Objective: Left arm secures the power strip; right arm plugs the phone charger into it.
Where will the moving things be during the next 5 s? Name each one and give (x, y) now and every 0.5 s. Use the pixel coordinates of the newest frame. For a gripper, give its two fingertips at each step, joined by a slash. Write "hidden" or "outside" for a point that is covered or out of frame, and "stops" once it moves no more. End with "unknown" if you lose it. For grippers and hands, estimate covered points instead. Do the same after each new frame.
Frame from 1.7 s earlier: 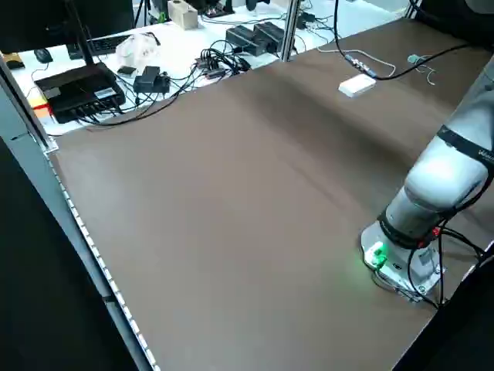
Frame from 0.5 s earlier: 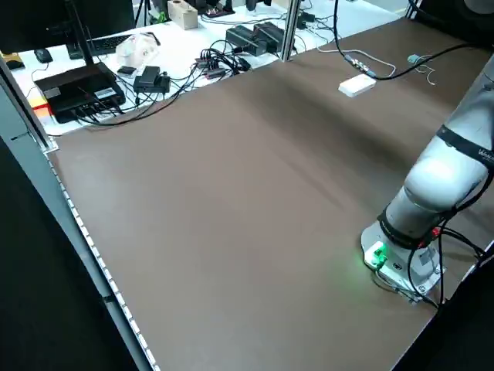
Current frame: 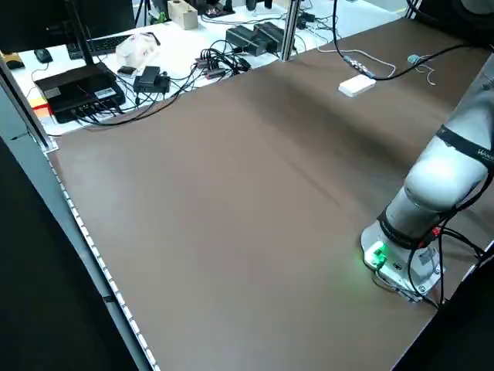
left gripper: (269, 8)/(291, 2) (273, 13)/(295, 6) (277, 18)/(298, 11) (281, 23)/(302, 16) (286, 27)/(306, 20) (292, 32)/(310, 25) (300, 41)/(317, 36) (308, 53)/(324, 49) (319, 64)/(335, 64) (330, 74)/(345, 78) (336, 81)/(351, 87)

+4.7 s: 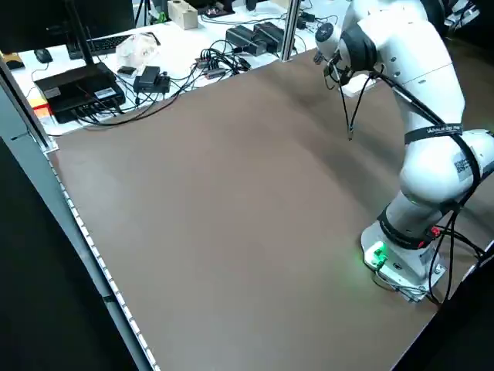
left gripper: (335, 80)/(350, 85) (337, 82)/(351, 88) (340, 83)/(353, 92) stops
right gripper: (427, 42)/(438, 50) (422, 46)/(433, 54) (417, 49)/(429, 59) (413, 53)/(424, 62) (412, 54)/(421, 62) (410, 56)/(419, 62) (410, 55)/(417, 61) (409, 53)/(417, 59) (409, 51)/(417, 57) (403, 48)/(410, 54) (392, 45)/(399, 52)

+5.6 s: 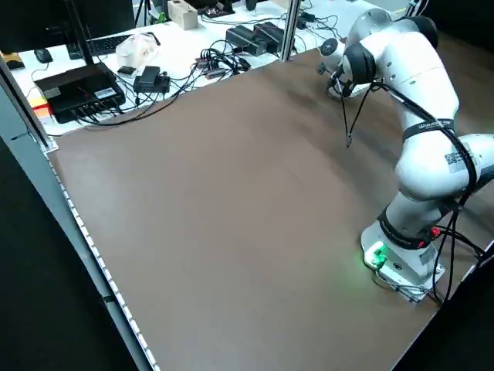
right gripper: (379, 47)/(387, 53) (374, 51)/(382, 57) (370, 55)/(377, 61) (365, 59)/(373, 65) (364, 62)/(372, 68) (363, 65)/(371, 71) (362, 68)/(370, 74) (362, 69)/(370, 75) stops

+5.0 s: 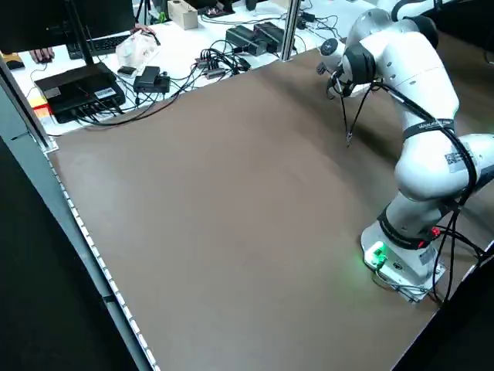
right gripper: (361, 72)/(369, 78) (361, 72)/(369, 78) (361, 73)/(369, 79) (361, 73)/(369, 79) (361, 73)/(369, 80) (361, 73)/(369, 80) (360, 73)/(370, 81) (360, 71)/(372, 79) (361, 62)/(374, 71) (362, 54)/(376, 64) outside

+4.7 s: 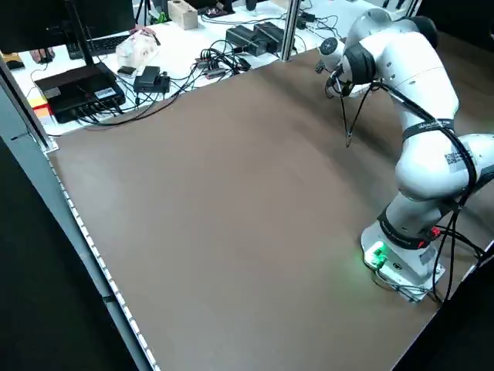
left gripper: (340, 83)/(355, 94) (336, 75)/(351, 86) (328, 66)/(343, 73) (315, 53)/(330, 57) (296, 49)/(313, 46) (280, 42)/(299, 36) (267, 32)/(287, 24) (262, 20)/(282, 13) (258, 7)/(280, 1) (262, 4)/(284, 0) (267, 3)/(289, 0)

